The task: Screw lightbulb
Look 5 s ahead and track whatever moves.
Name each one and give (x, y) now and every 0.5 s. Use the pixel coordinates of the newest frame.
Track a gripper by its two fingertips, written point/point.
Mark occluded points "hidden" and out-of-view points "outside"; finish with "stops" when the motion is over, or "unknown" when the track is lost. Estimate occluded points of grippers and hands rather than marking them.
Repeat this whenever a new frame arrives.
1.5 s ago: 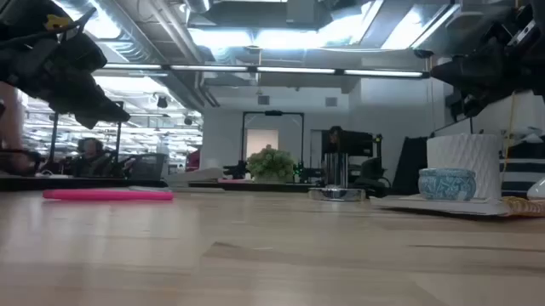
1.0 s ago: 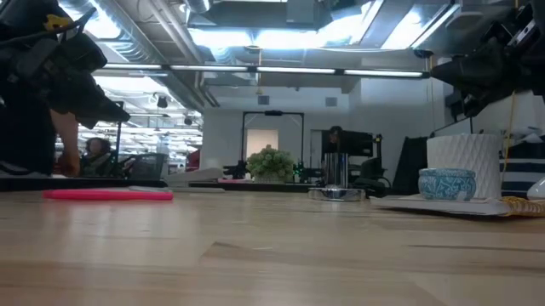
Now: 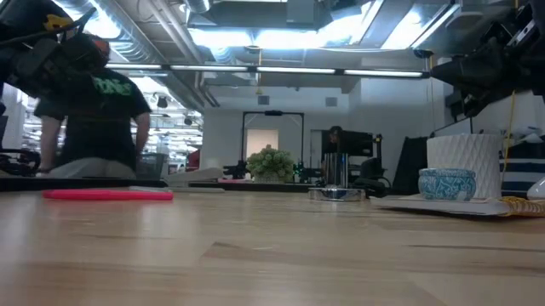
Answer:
robot's right gripper: (433, 76)/(433, 76) (432, 49)/(432, 49) (443, 6)/(442, 8) (455, 5)/(445, 15) (517, 32)/(491, 52) (517, 66)/(492, 80) outside outside outside outside outside

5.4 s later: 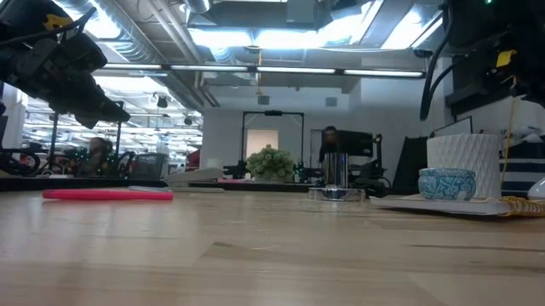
white light bulb: (540, 186) (540, 186) (538, 178) (509, 167) (450, 168) (428, 168) stops
notebook with yellow spiral binding: (464, 205) (464, 205) (458, 205) (441, 205) (423, 205) (416, 205) stops
blue patterned ceramic bowl: (447, 184) (447, 184) (444, 184) (423, 183) (409, 183) (403, 183) stops
robot's left gripper: (127, 120)/(127, 120) (127, 120)/(127, 120) (127, 120)/(127, 120) (127, 120)/(127, 120) (127, 120)/(127, 120) (127, 120)/(127, 120) (127, 120)/(127, 120) (127, 120)/(127, 120) (127, 120)/(127, 120) (138, 101)/(138, 100) (140, 101)/(140, 101)
robot's right gripper: outside outside outside (511, 142)/(509, 143) (427, 130)/(431, 131) (415, 124)/(419, 125) (362, 77)/(364, 82) (353, 62)/(353, 67) (359, 49)/(356, 58) (425, 29)/(417, 39) (442, 75)/(439, 77)

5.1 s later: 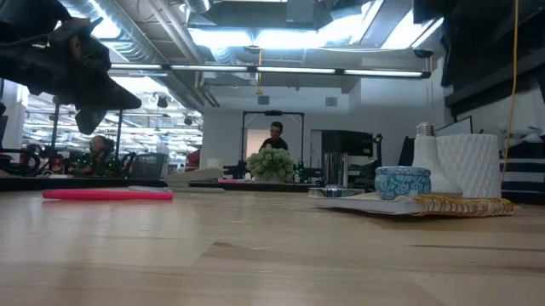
white light bulb: (429, 168) (428, 168) (395, 162) (382, 174) (397, 173) (393, 173) (389, 173) (378, 173) (363, 173) stops
robot's left gripper: (140, 105)/(140, 105) (143, 107)/(143, 106) (143, 107)/(143, 107) (142, 109)/(142, 109) (142, 121)/(142, 121) (160, 105)/(160, 104) (176, 104)/(175, 104) (185, 81)/(185, 80) (185, 81)/(185, 81) (182, 94)/(182, 94) (182, 94)/(182, 94)
robot's right gripper: (448, 88)/(447, 88) (433, 128)/(434, 125) (381, 147)/(383, 145) (368, 180)/(369, 177) (364, 135)/(366, 139) (406, 150)/(411, 154) (401, 162)/(414, 165) (385, 168)/(398, 172) (360, 160)/(371, 166) (358, 166)/(370, 171) (353, 166)/(379, 177)

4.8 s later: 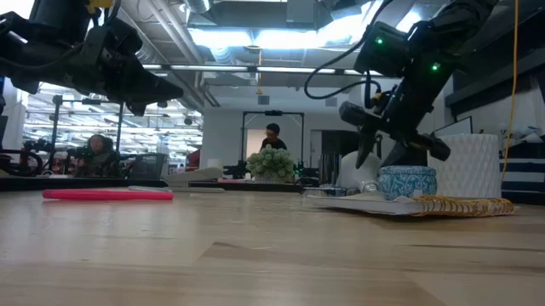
white light bulb: (359, 173) (361, 174) (363, 174) (355, 172) (327, 161) (318, 145) (307, 103) (277, 63) (263, 29) (279, 20) (301, 17)
chrome lamp socket base: (331, 180) (335, 180) (337, 179) (331, 179) (306, 179) stops
robot's left gripper: (182, 94)/(182, 94) (182, 94)/(182, 94) (179, 105)/(179, 105) (178, 107)/(178, 107) (178, 107)/(178, 107) (178, 106)/(178, 106) (178, 106)/(178, 106) (181, 98)/(181, 97) (188, 63)/(188, 63) (239, 84)/(239, 83) (251, 79)/(251, 79)
robot's right gripper: (357, 166)/(377, 174) (348, 185)/(375, 195) (353, 185)/(372, 192) (348, 187)/(363, 192) (327, 181)/(341, 187) (317, 162)/(330, 167) (307, 121)/(319, 124) (275, 85)/(283, 91) (258, 41)/(263, 48) (275, 25)/(279, 32) (305, 22)/(308, 30)

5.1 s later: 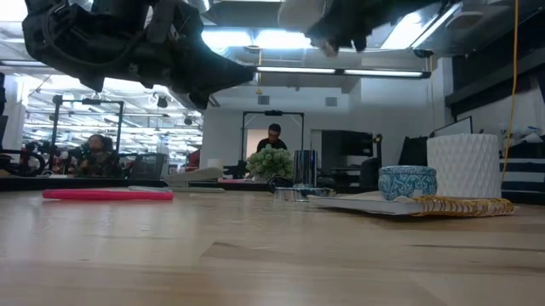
white light bulb: (306, 16) (294, 46) (282, 76) (284, 91) (297, 101) (303, 109) (299, 111) (286, 111) (280, 111) stops
chrome lamp socket base: (305, 179) (305, 179) (305, 179) (305, 179) (310, 179) (317, 179) (313, 179) (299, 179) (293, 179) stops
robot's left gripper: (251, 78)/(251, 78) (252, 87)/(252, 86) (252, 97)/(252, 97) (265, 83)/(265, 83) (284, 106)/(284, 106) (296, 103)/(296, 103) (296, 102)/(296, 102) (287, 119)/(288, 119) (266, 112)/(266, 112) (252, 125)/(252, 125) (255, 115)/(255, 115)
robot's right gripper: (307, 38)/(311, 45) (283, 90)/(286, 98) (277, 110)/(280, 117) (279, 115)/(283, 120) (294, 136)/(297, 138) (297, 139)/(301, 140) (292, 143)/(297, 145) (274, 140)/(281, 143) stops

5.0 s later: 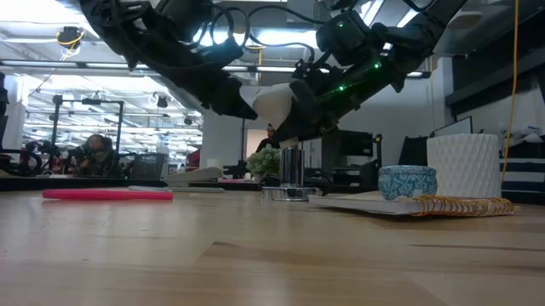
white light bulb: (279, 111) (281, 111) (283, 114) (283, 114) (282, 114) (281, 113) (280, 113) (256, 133) (233, 153) (213, 169) (212, 169)
chrome lamp socket base: (292, 179) (292, 179) (286, 178) (283, 178) (281, 178) stops
robot's left gripper: (255, 115)/(255, 115) (259, 114)/(259, 114) (261, 112)/(261, 112) (261, 112)/(261, 112) (255, 122)/(255, 123) (250, 129)/(250, 129) (249, 131)/(249, 131) (240, 142)/(240, 142) (242, 139)/(242, 140) (225, 154)/(225, 155) (227, 115)/(227, 115)
robot's right gripper: (274, 139)/(281, 142) (276, 142)/(283, 145) (278, 147)/(287, 150) (278, 147)/(286, 151) (281, 151)/(289, 154) (286, 153)/(295, 156) (297, 154)/(306, 156) (312, 150)/(320, 151) (314, 143)/(323, 144) stops

